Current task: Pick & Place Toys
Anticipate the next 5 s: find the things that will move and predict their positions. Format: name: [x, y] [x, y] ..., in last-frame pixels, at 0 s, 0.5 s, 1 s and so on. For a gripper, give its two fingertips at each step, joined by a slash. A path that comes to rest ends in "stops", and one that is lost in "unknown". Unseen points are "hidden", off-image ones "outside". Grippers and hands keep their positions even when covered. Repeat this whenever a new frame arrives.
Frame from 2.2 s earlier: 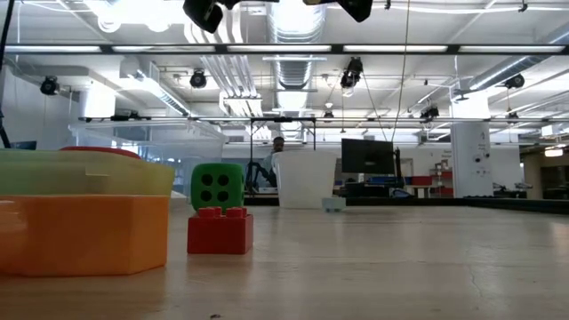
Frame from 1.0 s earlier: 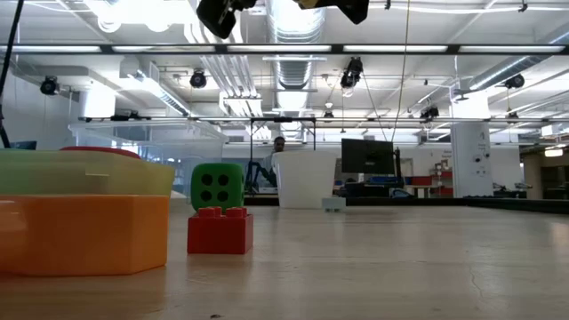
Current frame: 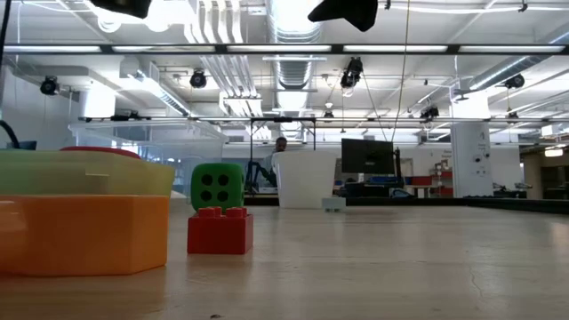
robot's left gripper: outside outside outside outside outside outside outside outside [156, 101]/[160, 53] [214, 121]/[213, 109] [226, 150]/[221, 162]
robot's right gripper: outside/[310, 18] outside/[310, 21] outside/[310, 20] outside/[310, 20] outside/[310, 21] outside/[311, 22] outside/[310, 22] outside/[311, 22] outside/[312, 22] outside/[331, 10] outside

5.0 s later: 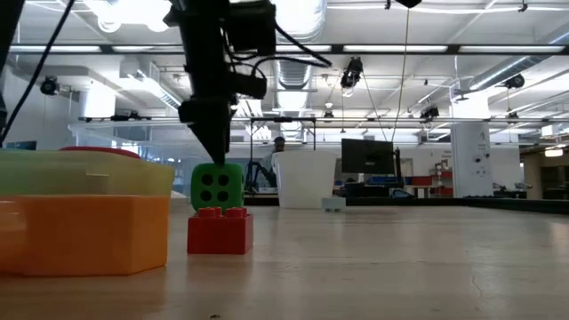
green die: [217, 188] [219, 187] [220, 187] [220, 186] [228, 170] [227, 137] [175, 86] [75, 63] [14, 86] [3, 116] [25, 141]
robot's left gripper: [226, 150]/[221, 162] [228, 168]/[221, 188] [227, 173]/[220, 194] [225, 178]/[223, 187] [232, 163]/[230, 169] [235, 125]/[233, 125] [201, 70]/[196, 61] [90, 39]/[95, 28] [4, 83]/[15, 85] outside [24, 127]/[38, 134]

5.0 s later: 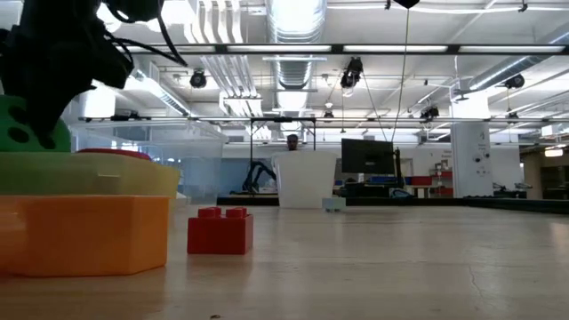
green die: [25, 141] [20, 164] [20, 166] [25, 171] [27, 181] stops
robot's left gripper: [24, 127]/[38, 134] [20, 151]/[32, 158] [17, 156]/[29, 162] [30, 144]/[51, 150] [40, 122]/[60, 121] [83, 101]/[88, 95] [96, 66]/[94, 61] [85, 65]/[35, 6] [122, 46]/outside [121, 89]/[73, 47] [135, 128]/[83, 97]

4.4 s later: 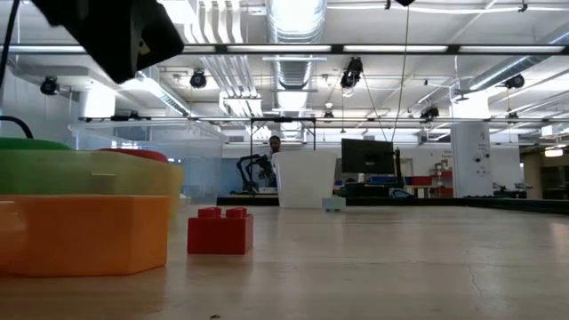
orange plastic block: [80, 235] [80, 235] [80, 235] [78, 234] [74, 232] [70, 230] [66, 128] [50, 22] [3, 11] hidden hidden
robot's left gripper: [123, 76]/[76, 30] [126, 125]/[75, 95] [148, 170]/[43, 129] [140, 240]/outside [140, 254]/[24, 279] [128, 257]/[54, 272] [137, 185]/[71, 175] [110, 56]/[59, 13] outside outside outside

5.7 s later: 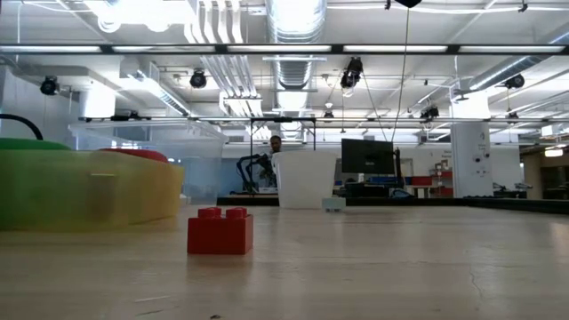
pale blue toy brick: [333, 204] [333, 204] [333, 204] [333, 204] [333, 204] [333, 204] [333, 204] [333, 204] [333, 204] [335, 204] [337, 184]
robot's right gripper: outside outside outside outside [355, 11]/[375, 40] [337, 111]/[363, 121] [320, 172]/[347, 177] [319, 195]/[346, 197] [320, 205]/[347, 205] [330, 208]/[343, 208] [332, 208]/[344, 207]

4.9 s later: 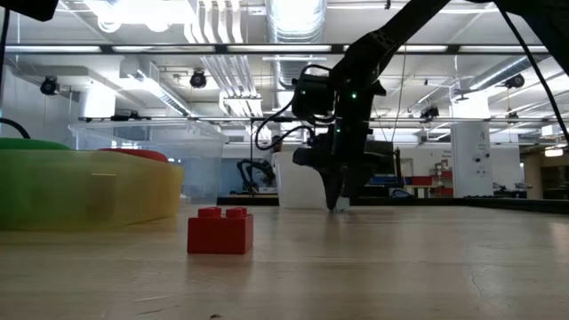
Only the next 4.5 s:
pale blue toy brick: [338, 204] [335, 103] [336, 34] [331, 18] [317, 8] [302, 9] [301, 8] [301, 8] [298, 9] hidden
robot's left gripper: outside outside [246, 11]/outside [279, 35]/outside [292, 35]/outside [291, 33]/outside [299, 18]/[308, 1] [299, 19]/[307, 4] [297, 20]/[305, 2] [270, 4]/outside
robot's right gripper: [332, 210]/[344, 209] [322, 132]/[330, 137] [342, 22]/[345, 38] [329, 14]/[333, 32] [313, 1]/[316, 21] [298, 2]/[302, 22] [297, 2]/[302, 22] outside/[299, 18] outside/[302, 20] outside/[326, 42]

